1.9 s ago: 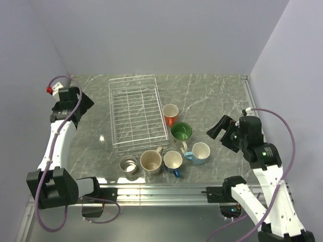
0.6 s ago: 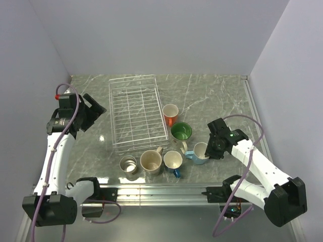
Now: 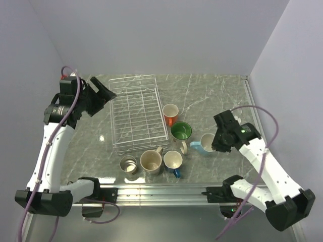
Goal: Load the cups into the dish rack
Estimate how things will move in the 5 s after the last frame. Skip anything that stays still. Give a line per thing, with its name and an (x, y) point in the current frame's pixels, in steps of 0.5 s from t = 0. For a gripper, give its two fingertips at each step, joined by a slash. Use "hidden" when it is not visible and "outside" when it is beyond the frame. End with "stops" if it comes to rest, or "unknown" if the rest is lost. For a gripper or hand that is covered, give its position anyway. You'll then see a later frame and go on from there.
light blue mug: (206, 144) (199, 106) (192, 98) (192, 98) (193, 96) (192, 91) (187, 89) (159, 90) (144, 88) (146, 84) (151, 83)
robot's left gripper: (103, 106)/(115, 95) (152, 89)/(163, 77) (176, 108)/(187, 98) (180, 105)/(186, 95) (181, 100)/(183, 97) (182, 94)/(184, 91) (176, 92)/(178, 89) (145, 89)/(147, 86) (129, 90)/(132, 89) (145, 85)/(147, 85) (150, 85)/(152, 85)
robot's right gripper: (214, 148)/(215, 149) (208, 110)/(209, 110) (200, 101)/(201, 102) (199, 102)/(200, 103) (201, 99)/(202, 99) (201, 95)/(202, 95) (188, 93)/(201, 99) (184, 96)/(198, 102) (198, 107)/(212, 112) (209, 123)/(223, 128) (212, 131)/(225, 137)

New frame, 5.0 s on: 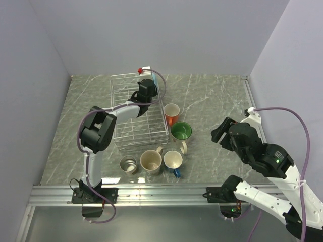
orange mug: (172, 114) (172, 114) (172, 114) (172, 114) (172, 114) (172, 114) (172, 114) (172, 114) (179, 95) (170, 82) (162, 82)
robot's left gripper: (150, 85)/(152, 85) (145, 94)/(156, 91) (141, 97)/(154, 94) (120, 81)/(134, 74) (116, 101)/(128, 94) (113, 113)/(126, 106) (113, 115)/(125, 108) (114, 115)/(126, 108) (125, 107)/(137, 101) (149, 102)/(152, 96) (155, 98)/(156, 93)
robot's right gripper: (212, 131)/(225, 137) (212, 134)/(224, 139) (214, 135)/(226, 141) (191, 130)/(203, 132) (180, 104)/(189, 106) (175, 111)/(183, 112) (178, 113)/(179, 113) (179, 112)/(179, 112) (194, 93)/(194, 93) (180, 84)/(180, 84) (170, 88)/(170, 88)

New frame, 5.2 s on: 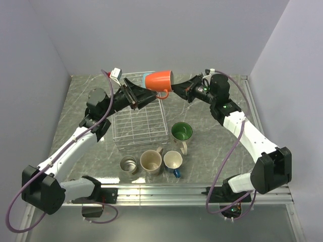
orange mug: (159, 82) (156, 83) (153, 83) (144, 77) (138, 81) (137, 88) (136, 91) (135, 89) (133, 87) stops
robot's left gripper: (156, 97)/(157, 92) (155, 99)/(158, 94) (157, 95)/(157, 95) (148, 88)/(150, 87) (136, 86)/(138, 86) (130, 93)/(132, 92) (134, 98)/(136, 98) (128, 95)/(135, 95) (124, 92)/(139, 90) (118, 90)/(134, 84) (125, 109)/(142, 103)
robot's right gripper: (169, 87)/(169, 87) (165, 87)/(165, 87) (161, 89)/(161, 89) (166, 90)/(169, 99) (191, 106)/(196, 113) (200, 115)/(206, 120) (201, 116)/(207, 122) (201, 117)/(207, 122) (200, 117)/(206, 123) (200, 124)/(206, 129) (184, 119)/(191, 122)

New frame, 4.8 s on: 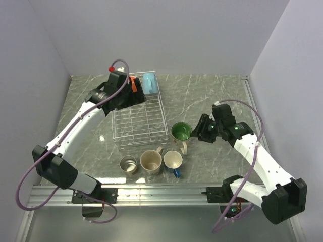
robot's left gripper: (128, 104)/(145, 98) (115, 124)/(131, 115) (113, 137)/(129, 129) (112, 143)/(128, 135) (109, 148)/(126, 141) (109, 151)/(126, 144) (110, 151)/(126, 143) (111, 153)/(127, 146) (112, 153)/(128, 145) (115, 145)/(131, 137) (133, 145)/(145, 142)
robot's right gripper: (191, 135)/(198, 138) (158, 84)/(165, 86) (149, 78)/(157, 78) (143, 82)/(151, 82) (148, 84)/(150, 84) (148, 94)/(150, 94) (148, 101)/(149, 101) (147, 95)/(149, 95) (145, 99)/(155, 99) (150, 96)/(163, 96) (166, 97)/(180, 97)

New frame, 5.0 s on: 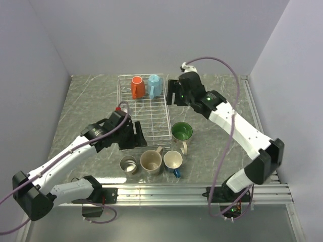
large beige patterned mug: (151, 162) (151, 162) (154, 158) (155, 149) (161, 139) (164, 135) (168, 132) (169, 129) (166, 102) (163, 110) (159, 114)
robot's left gripper: (134, 146)/(146, 144) (143, 157)/(151, 156) (145, 160)/(146, 160) (148, 145)/(149, 145) (150, 139)/(151, 139) (153, 134)/(153, 135) (157, 131)/(157, 131) (147, 128)/(153, 126) (124, 137)/(136, 132) (122, 140)/(135, 135) (127, 139)/(139, 136)
robot's right gripper: (168, 98)/(182, 98) (183, 108)/(197, 109) (187, 110)/(201, 110) (174, 111)/(185, 110) (165, 104)/(167, 105) (165, 113)/(162, 113) (162, 115)/(162, 115) (163, 112)/(164, 112) (167, 87)/(170, 88) (168, 102)/(171, 102) (164, 106)/(166, 106)

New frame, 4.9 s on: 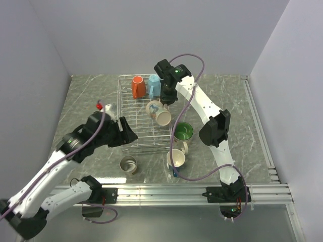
large beige patterned mug: (158, 112) (161, 122) (170, 125) (168, 125) (165, 126) (165, 128) (162, 131) (161, 132) (161, 131) stops
robot's left gripper: (125, 139)/(137, 136) (131, 134)/(143, 132) (138, 118)/(150, 116) (143, 111)/(155, 109) (151, 115)/(163, 114) (156, 118)/(167, 117) (156, 127)/(166, 126) (150, 127)/(163, 126) (140, 118)/(156, 117) (135, 111)/(151, 109) (127, 110)/(144, 106)
robot's right gripper: (164, 105)/(167, 105) (168, 115)/(171, 115) (177, 117)/(180, 117) (177, 119)/(179, 119) (171, 118)/(173, 118) (171, 120)/(173, 120) (163, 111)/(168, 113) (164, 110)/(170, 111) (172, 107)/(178, 108) (193, 121)/(198, 122) (195, 132)/(200, 133)

